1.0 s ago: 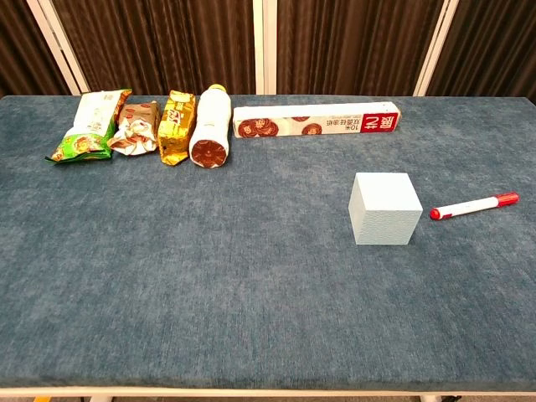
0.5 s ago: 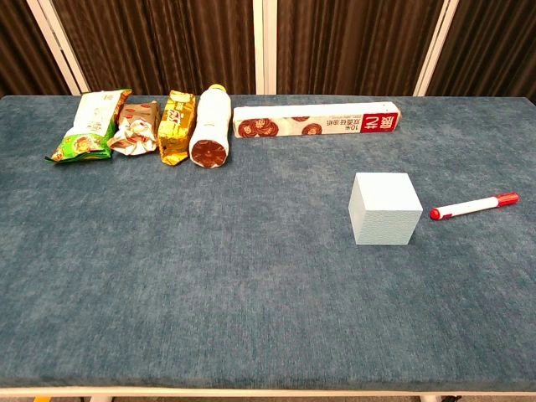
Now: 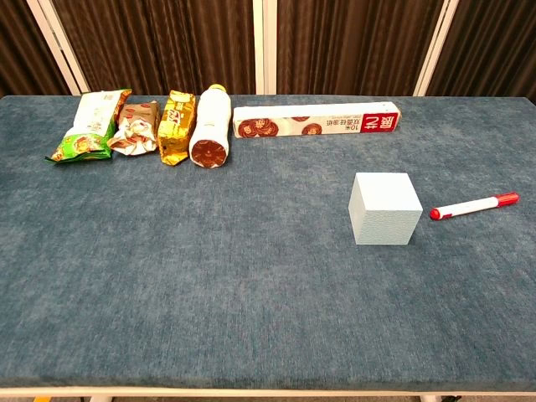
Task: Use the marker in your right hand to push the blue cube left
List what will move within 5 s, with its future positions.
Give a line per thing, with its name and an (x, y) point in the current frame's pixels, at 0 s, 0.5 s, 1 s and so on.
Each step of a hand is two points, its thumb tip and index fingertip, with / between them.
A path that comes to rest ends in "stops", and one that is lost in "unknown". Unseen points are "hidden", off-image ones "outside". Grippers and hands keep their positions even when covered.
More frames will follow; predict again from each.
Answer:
light blue cube: (384, 209) (384, 209) (384, 209) (384, 209) (384, 209) (384, 209) (384, 209) (384, 209) (384, 209) (384, 209) (355, 210)
red and white marker: (474, 206) (474, 206) (474, 206) (474, 206) (474, 206) (474, 206) (471, 205) (475, 194) (488, 196) (469, 205) (428, 204)
right robot hand: outside (534, 198)/(513, 176) (508, 203)/(486, 184) (498, 205)/(481, 189) (496, 208)/(484, 196) (494, 210)/(484, 200) (490, 209)/(481, 199) (494, 198)/(487, 188) (509, 201)/(501, 190) (489, 211)/(482, 200) (448, 211)/(441, 199)

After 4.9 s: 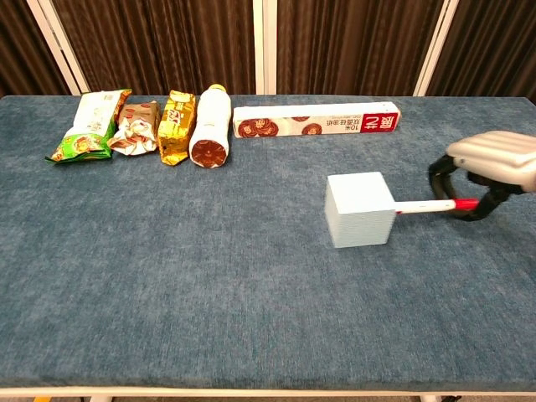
light blue cube: (360, 209) (333, 212) (332, 212) (252, 209) (251, 210) (229, 209) (190, 208) (194, 209) stops
red and white marker: (430, 206) (417, 198) (408, 209) (333, 210) (350, 208) (304, 206) (283, 197) (384, 176) (463, 175) (474, 195) (471, 209)
right robot hand: (450, 213)/(443, 201) (439, 204)/(433, 193) (429, 216)/(421, 204) (357, 216)/(350, 203) (373, 213)/(366, 202) (330, 212)/(323, 200) (312, 203)/(304, 191) (408, 182)/(401, 170) (486, 182)/(476, 169) (502, 205)/(478, 179) (515, 218)/(455, 152)

